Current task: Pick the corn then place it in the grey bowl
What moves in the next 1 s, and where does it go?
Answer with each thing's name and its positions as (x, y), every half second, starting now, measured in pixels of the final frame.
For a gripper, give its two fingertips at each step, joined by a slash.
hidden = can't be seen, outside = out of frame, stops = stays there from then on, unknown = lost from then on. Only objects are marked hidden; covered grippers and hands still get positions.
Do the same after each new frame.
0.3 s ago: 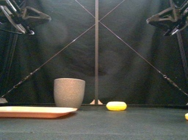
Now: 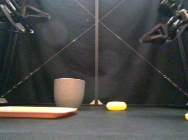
left gripper: (50, 17)/(49, 19) (49, 18)/(49, 19) (49, 22)/(48, 23)
right gripper: (140, 40)/(140, 42) (122, 70)/(123, 71) (117, 94)/(120, 98)

